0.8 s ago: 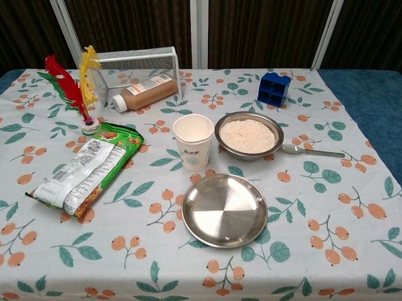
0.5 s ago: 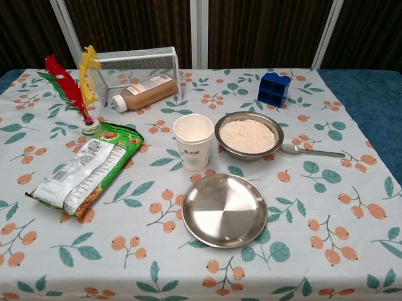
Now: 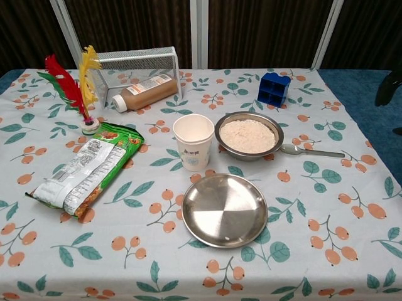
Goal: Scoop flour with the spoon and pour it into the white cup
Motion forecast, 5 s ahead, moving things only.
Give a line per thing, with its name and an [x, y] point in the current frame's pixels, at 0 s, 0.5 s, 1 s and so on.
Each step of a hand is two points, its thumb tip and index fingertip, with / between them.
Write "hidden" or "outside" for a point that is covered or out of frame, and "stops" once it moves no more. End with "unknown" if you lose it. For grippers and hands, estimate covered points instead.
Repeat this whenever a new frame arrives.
metal spoon: [312, 151] [312, 151] [312, 151] [312, 151] [311, 151] [322, 135] [294, 128] [265, 130] [263, 126] [267, 111] [228, 110]
right robot hand: [394, 131]/[379, 104] [349, 148]/[338, 128] [329, 155]/[323, 142] [322, 157]/[318, 148] [320, 157]/[316, 149] [338, 138]/[332, 131] [312, 127]/[306, 122] [283, 126]/[276, 121] [281, 123]/[274, 119] [286, 108]/[279, 103] [248, 107]/[241, 102]

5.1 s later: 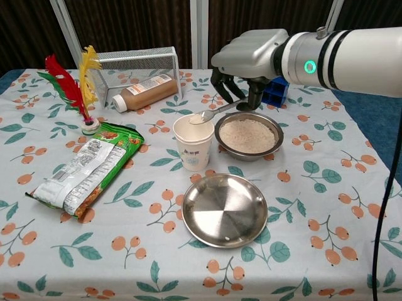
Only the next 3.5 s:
metal spoon: [218, 110] [208, 104] [200, 102] [201, 104] [214, 84] [230, 129] [237, 177] [234, 208]
right robot hand: [238, 107]/[231, 103] [226, 90]/[217, 90] [212, 85]/[202, 85] [210, 89]/[200, 89] [231, 68]/[222, 66] [247, 125]/[239, 119] [256, 177]/[244, 164] [254, 204]/[236, 183]

